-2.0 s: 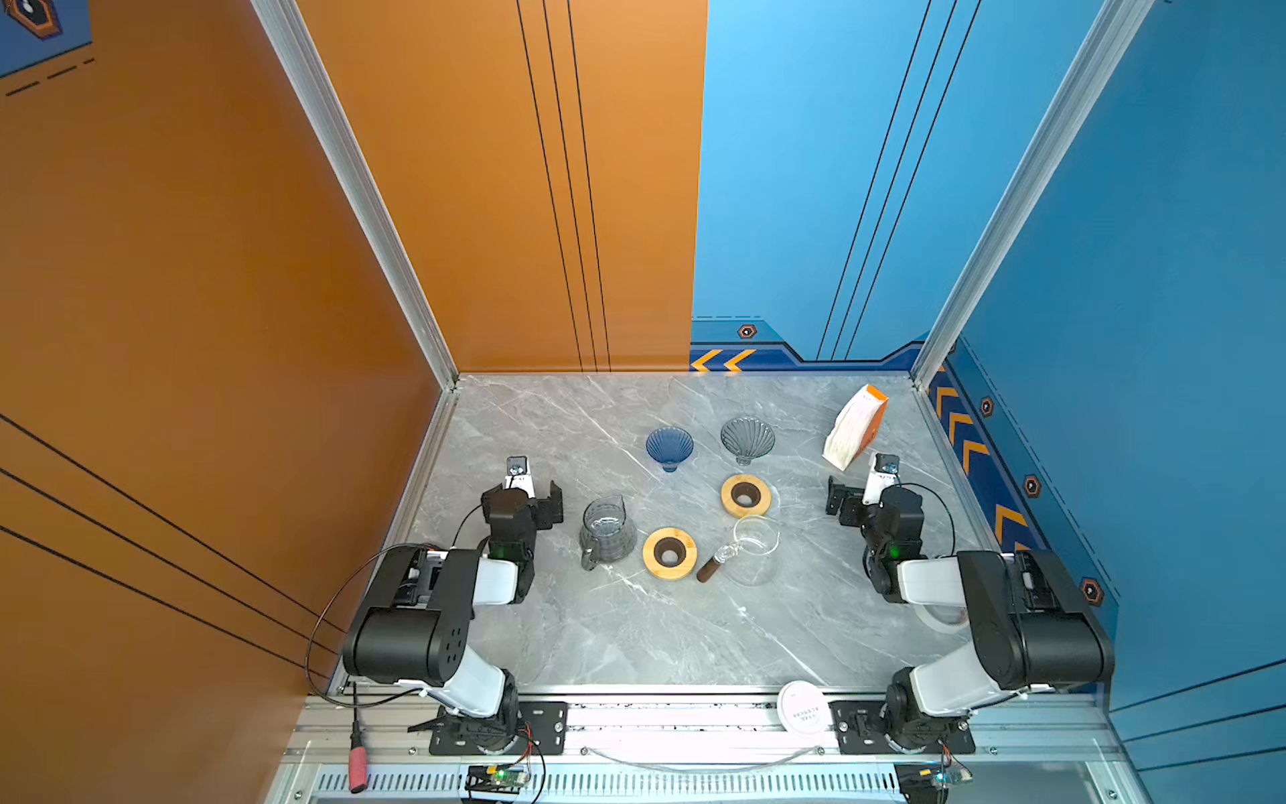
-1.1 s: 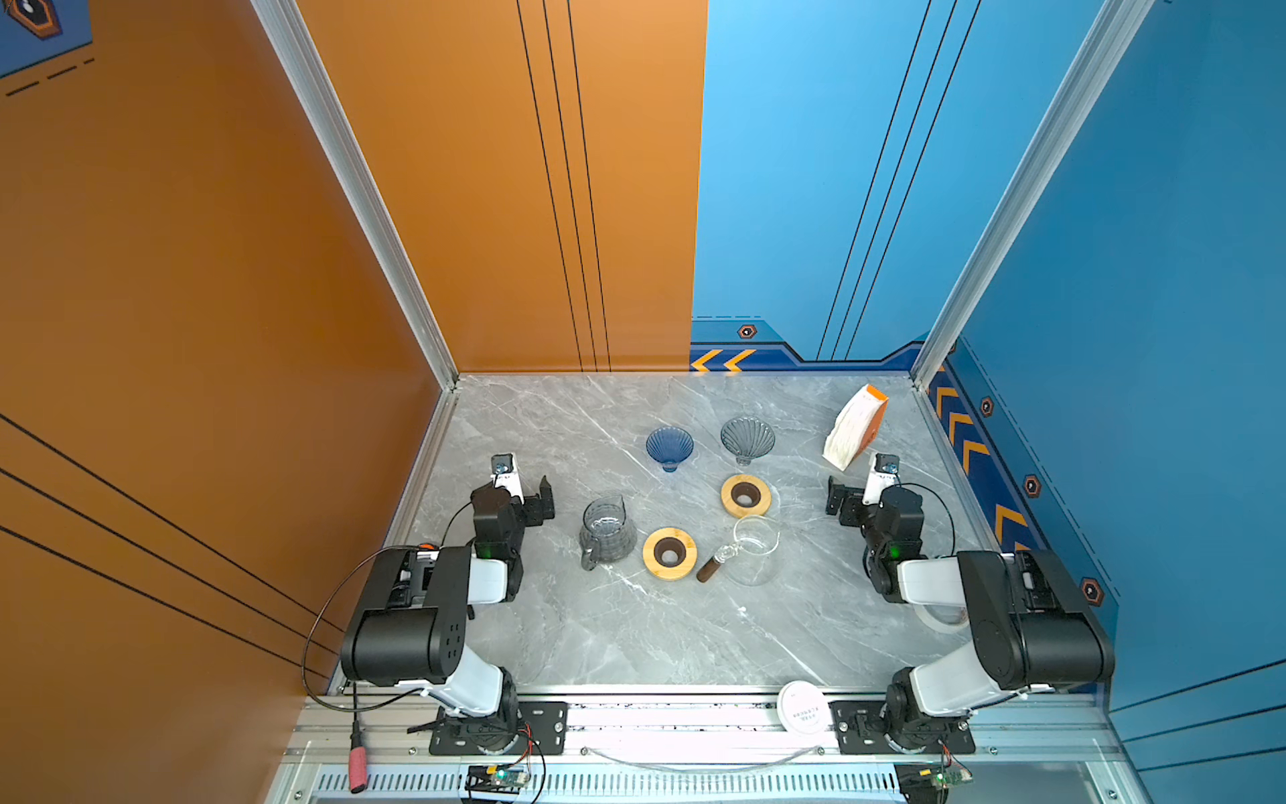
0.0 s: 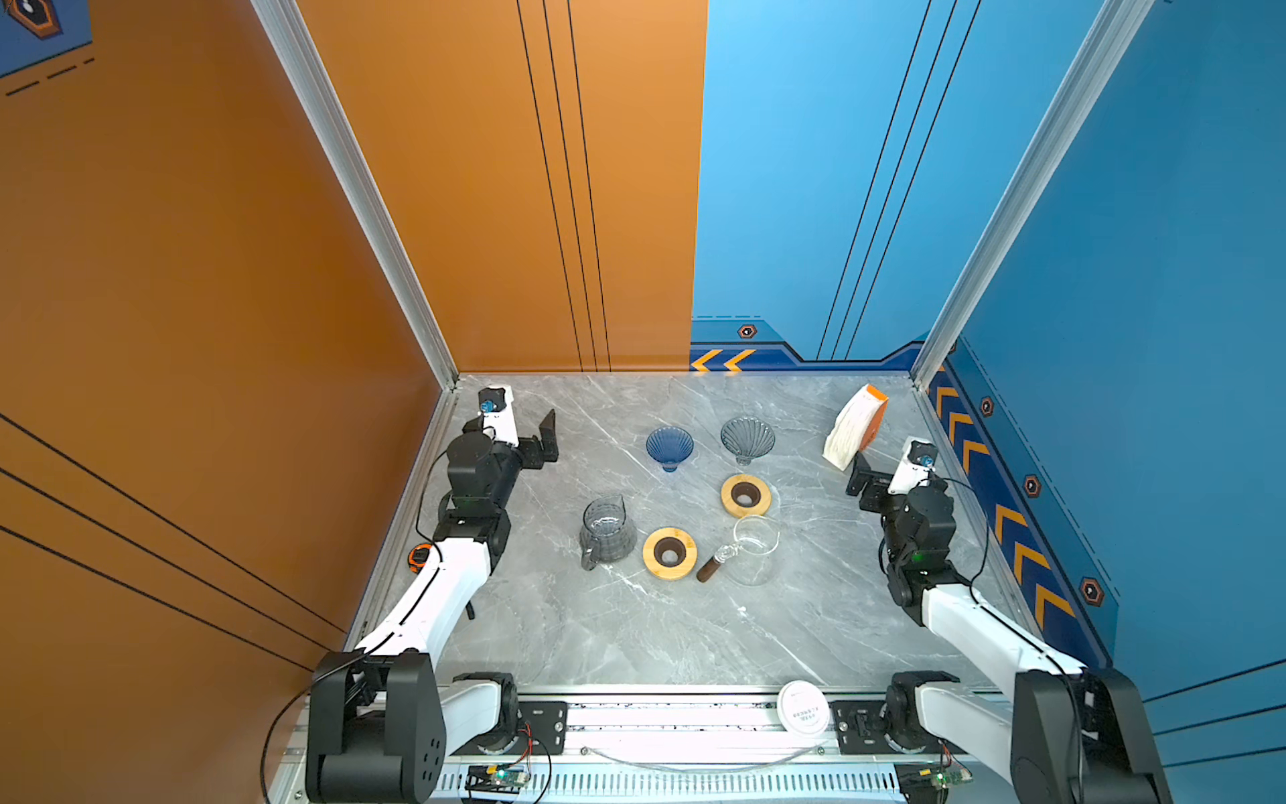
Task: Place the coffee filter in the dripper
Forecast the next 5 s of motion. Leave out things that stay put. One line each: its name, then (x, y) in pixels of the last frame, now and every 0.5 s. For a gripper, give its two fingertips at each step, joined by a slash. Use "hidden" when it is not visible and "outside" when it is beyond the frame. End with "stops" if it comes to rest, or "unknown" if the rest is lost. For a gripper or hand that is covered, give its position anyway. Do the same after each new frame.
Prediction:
robot's left gripper: (500, 412)/(553, 414) (539, 421)/(588, 426) (544, 467)/(593, 468) (534, 487)/(579, 480) (530, 499)/(572, 490) stops
robot's right gripper: (860, 456)/(914, 466) (849, 447)/(903, 451) (776, 462)/(818, 450) (719, 486)/(747, 467) (691, 503)/(712, 486) (678, 520)/(696, 506) (668, 538)/(684, 523) (672, 537)/(684, 525) (674, 543)/(686, 529) stops

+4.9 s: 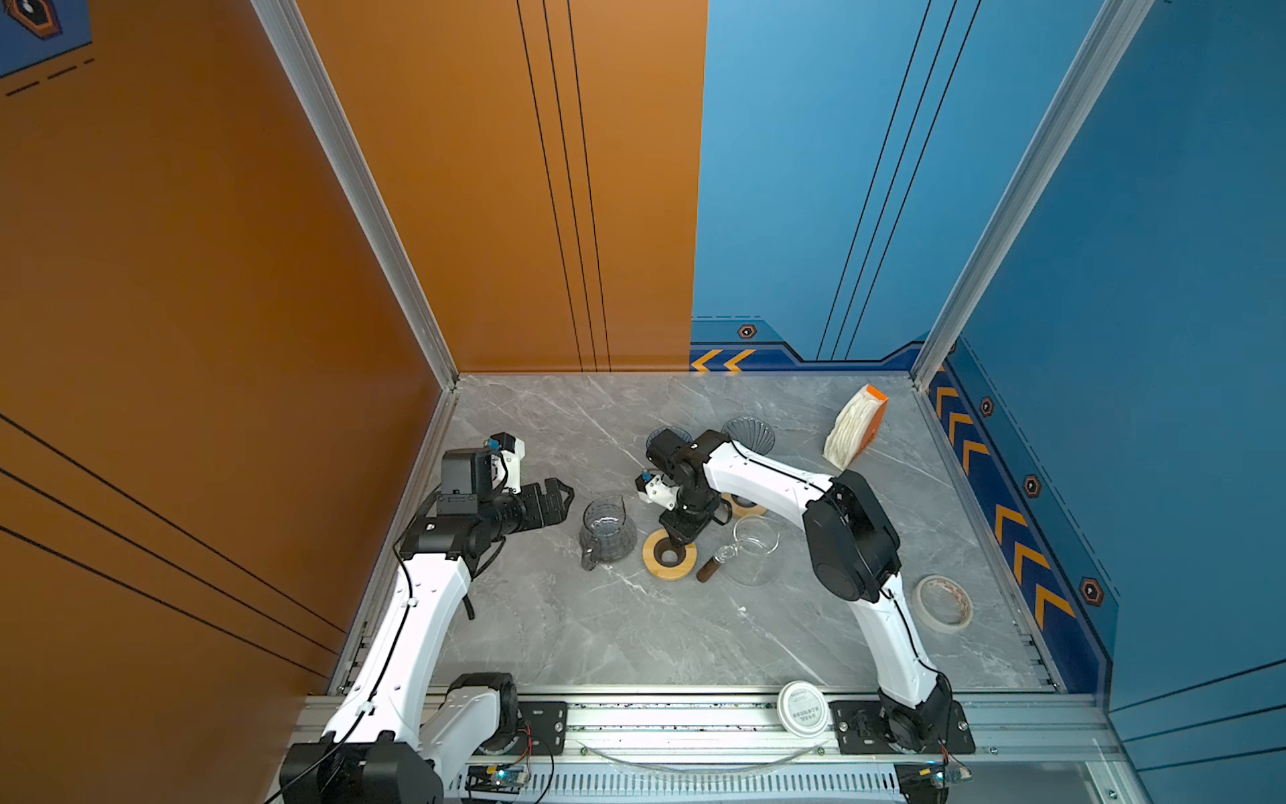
wooden ring holder: (669, 553) (669, 553) (665, 525) (685, 496) (700, 483) (713, 476) (719, 480) (726, 480) (726, 480) (708, 479) (682, 479)
gray glass pitcher: (607, 533) (607, 533) (607, 533) (607, 533) (607, 533) (607, 533) (607, 533) (617, 532) (632, 528) stops
robot's left gripper: (527, 503)/(572, 493) (523, 501)/(569, 496) (545, 515)/(579, 522) (567, 542)/(598, 559) (569, 540)/(596, 557) (577, 542)/(597, 555) (584, 546)/(597, 555) (596, 548)/(602, 553) (611, 536)/(616, 542) (614, 518)/(631, 538) (590, 475)/(629, 509)
robot's right gripper: (677, 544)/(685, 535) (678, 542)/(684, 535) (676, 513)/(683, 506) (699, 488)/(708, 483) (714, 476)/(724, 472) (729, 470)/(739, 466) (735, 474)/(745, 470) (742, 475)/(752, 471) (745, 475)/(754, 471) (734, 474)/(744, 470) (697, 468)/(707, 464)

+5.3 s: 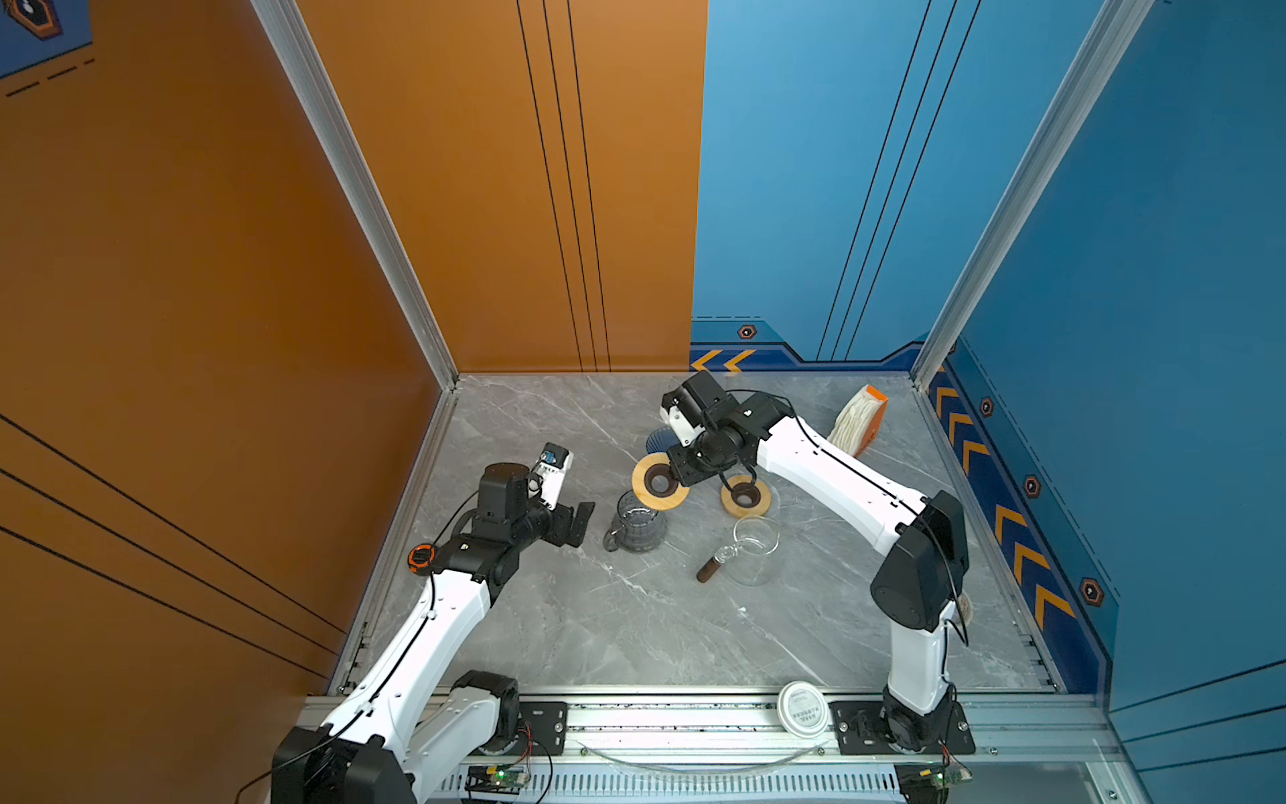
wooden ring holder: (659, 480) (643, 486) (639, 492) (637, 494) stops
robot's left gripper: (547, 487)/(593, 506) (536, 498)/(584, 511) (536, 497)/(584, 510) (538, 498)/(586, 511) (540, 499)/(589, 513) (549, 500)/(596, 521) (553, 477)/(601, 497) (576, 426)/(625, 442) (606, 429)/(652, 440) (628, 432)/(661, 434) (632, 443)/(657, 442)
robot's right gripper: (676, 473)/(685, 469) (659, 480)/(670, 477) (653, 487)/(663, 485) (651, 488)/(661, 485) (651, 496)/(661, 493) (650, 497)/(664, 493) (652, 485)/(676, 478) (687, 480)/(725, 467) (710, 484)/(759, 472) stops

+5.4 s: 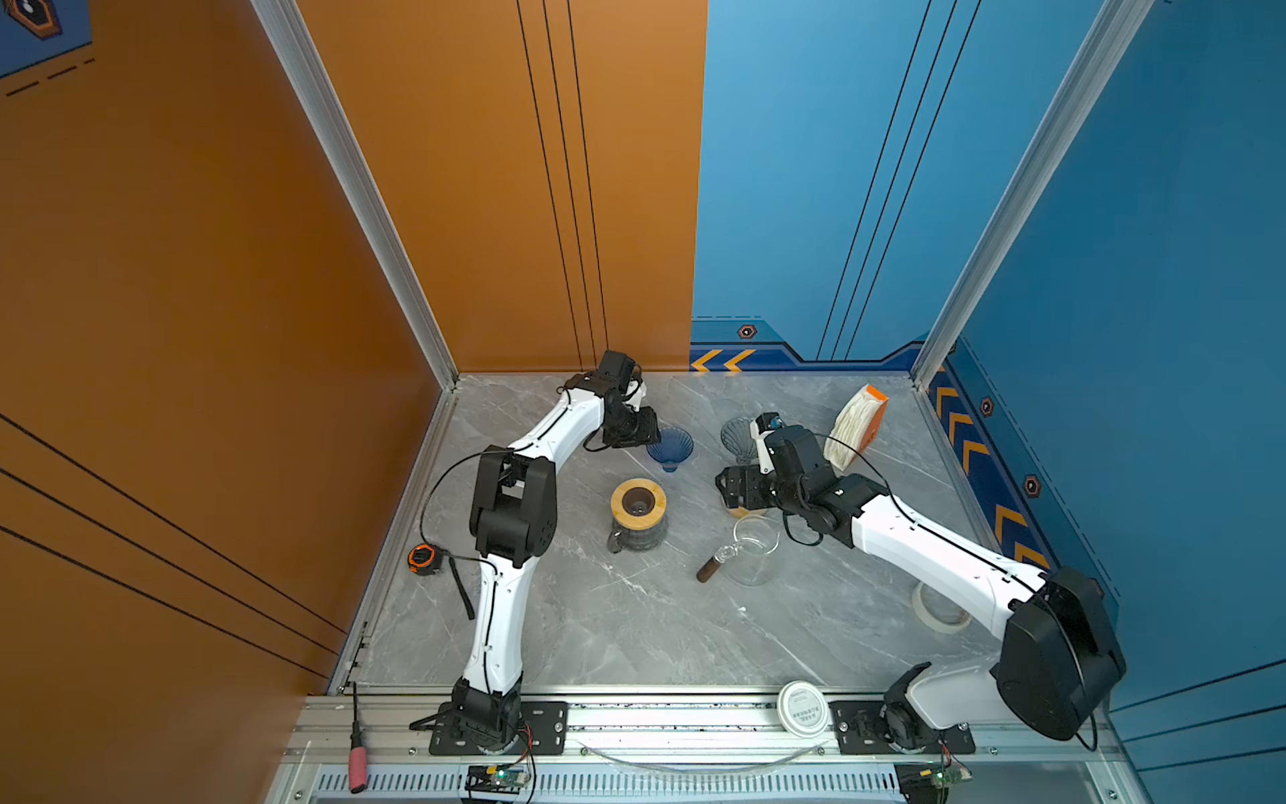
blue cone dripper: (669, 446) (669, 446) (669, 446) (669, 446) (669, 446) (671, 443) (670, 422) (656, 446) (641, 471) (639, 479) (648, 486)
robot's left gripper: (640, 442)/(660, 439) (644, 445)/(658, 443) (647, 445)/(657, 443) (650, 445)/(656, 444) (651, 445)/(655, 444) (653, 444)/(655, 444) (650, 420)/(652, 420) (634, 443)/(636, 443) (616, 468)/(619, 467) (616, 478)/(618, 478) (626, 482)/(628, 482)

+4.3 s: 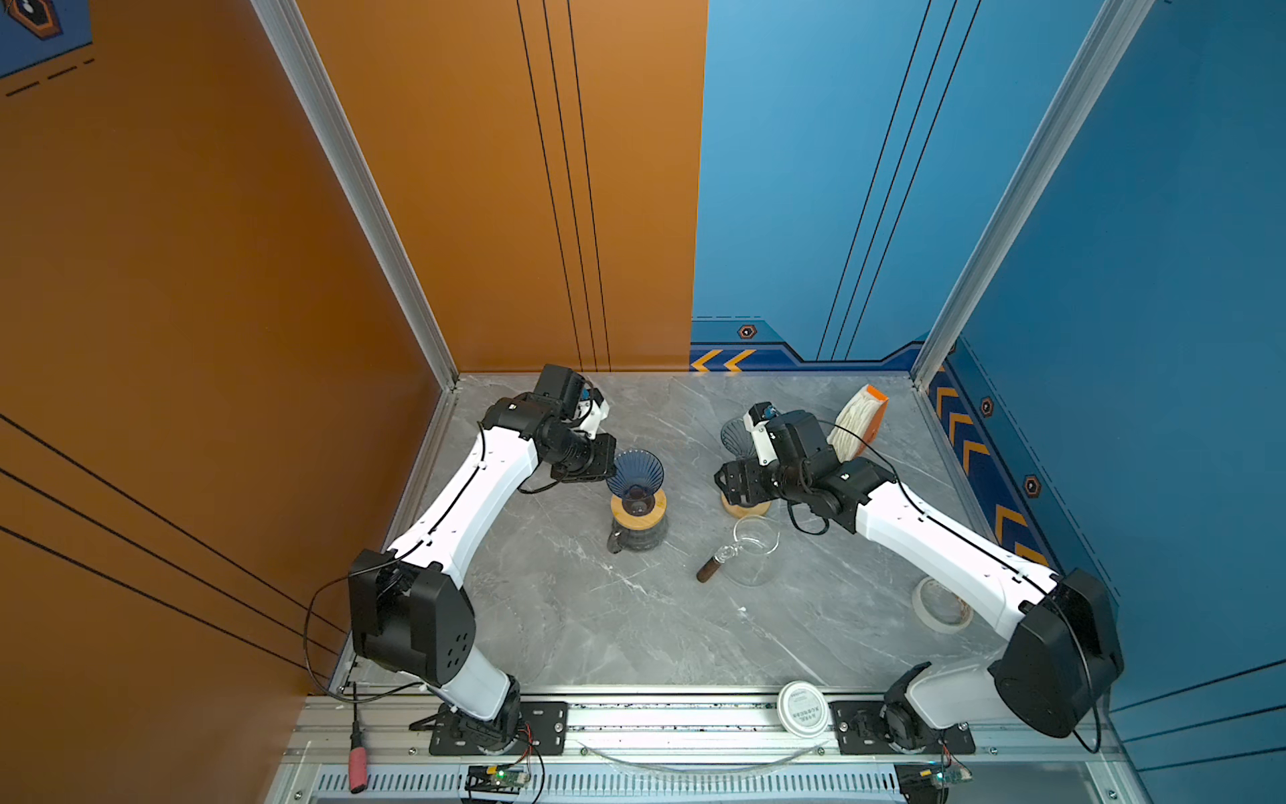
blue cone dripper: (635, 476) (644, 483) (658, 491) (659, 494) (647, 496) stops
robot's left gripper: (613, 472)/(615, 472) (619, 483)/(621, 483) (639, 482)/(641, 483) (642, 483)/(644, 484) (630, 485)/(631, 485) (626, 473)/(637, 476) (608, 468)/(623, 469) (617, 483)/(626, 482) stops
robot's right gripper: (719, 478)/(765, 467) (718, 472)/(765, 462) (717, 474)/(763, 464) (698, 476)/(744, 465) (678, 485)/(722, 472) (669, 477)/(705, 466) (671, 476)/(697, 469) (663, 490)/(679, 485) stops

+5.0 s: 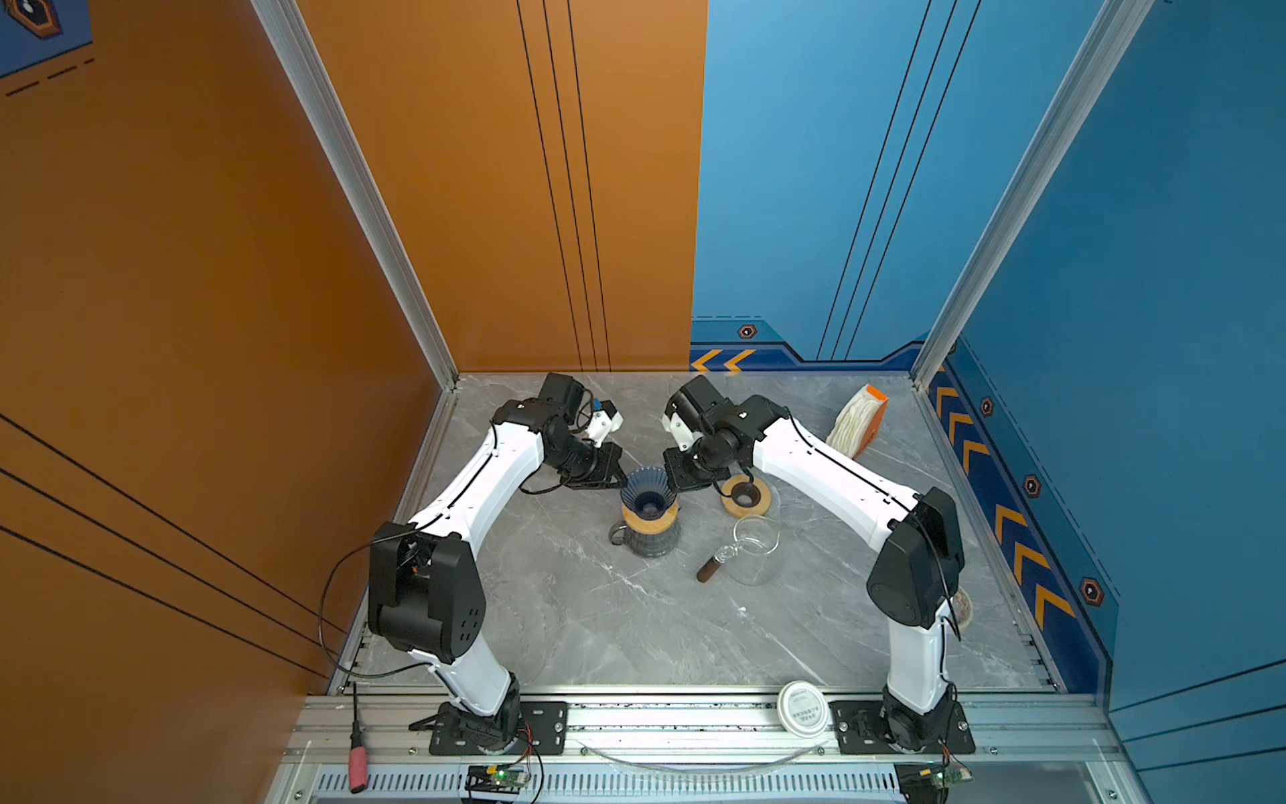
robot's left gripper: (626, 484)/(627, 484) (626, 485)/(628, 485) (628, 484)/(629, 484) (626, 486)/(632, 486) (625, 479)/(638, 478) (615, 451)/(645, 451) (604, 447)/(645, 453) (605, 451)/(645, 457) (601, 450)/(641, 452) (590, 448)/(631, 446) (590, 448)/(631, 446)
robot's right gripper: (672, 485)/(672, 485) (673, 484)/(673, 484) (674, 486)/(675, 486) (673, 485)/(675, 485) (666, 479)/(679, 477) (700, 443)/(716, 443) (798, 441)/(813, 443) (858, 448)/(865, 451) (856, 448)/(862, 451) (851, 438)/(859, 441) (845, 439)/(854, 443)

